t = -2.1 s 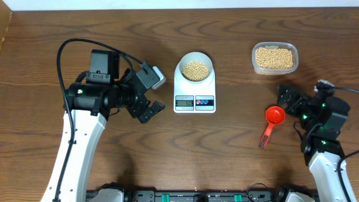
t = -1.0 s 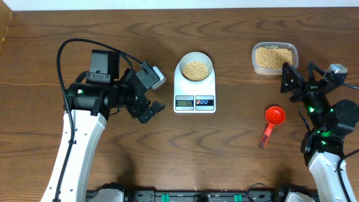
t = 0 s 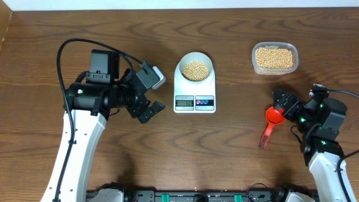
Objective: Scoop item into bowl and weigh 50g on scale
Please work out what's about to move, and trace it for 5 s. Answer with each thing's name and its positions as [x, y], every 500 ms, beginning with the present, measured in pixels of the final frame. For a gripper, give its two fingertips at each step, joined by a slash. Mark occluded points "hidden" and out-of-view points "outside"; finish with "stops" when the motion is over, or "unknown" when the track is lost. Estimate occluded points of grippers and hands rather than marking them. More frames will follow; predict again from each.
robot's right gripper: [276, 90]/[294, 102] [277, 90]/[296, 101] [281, 92]/[302, 104] [281, 101]/[302, 109] [281, 105]/[303, 112] [275, 111]/[298, 119] [274, 111]/[298, 115] [272, 111]/[300, 112] [271, 112]/[300, 112] [266, 113]/[296, 111] [264, 113]/[294, 111]

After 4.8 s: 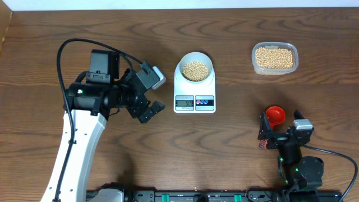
robot's left gripper: [147, 83]/[163, 107] [147, 83]/[163, 107] [147, 83]/[163, 107] [147, 83]/[163, 107] [147, 83]/[163, 107] [147, 83]/[163, 107] [147, 83]/[163, 107] [147, 83]/[163, 107] [147, 84]/[164, 109] [148, 90]/[165, 117] [137, 101]/[163, 118]

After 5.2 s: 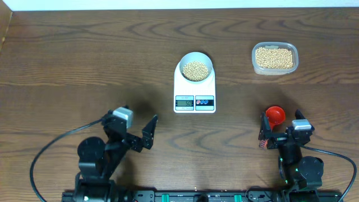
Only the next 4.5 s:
robot's left gripper: [129, 107]/[156, 117] [116, 115]/[143, 118] [113, 116]/[139, 116] [102, 116]/[129, 112] stops

